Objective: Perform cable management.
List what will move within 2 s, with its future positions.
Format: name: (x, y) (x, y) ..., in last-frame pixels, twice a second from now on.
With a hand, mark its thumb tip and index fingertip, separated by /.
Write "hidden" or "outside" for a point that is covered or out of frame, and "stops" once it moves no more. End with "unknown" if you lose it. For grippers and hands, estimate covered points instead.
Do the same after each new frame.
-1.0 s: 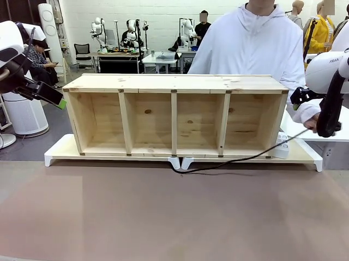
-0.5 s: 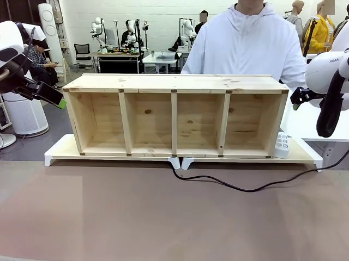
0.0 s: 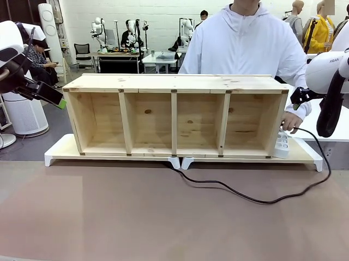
black power cable with plug: (281, 198) (284, 205) stops
human hand: (280, 125)/(284, 129) (278, 131)/(282, 136) (278, 131)/(281, 135) outside outside

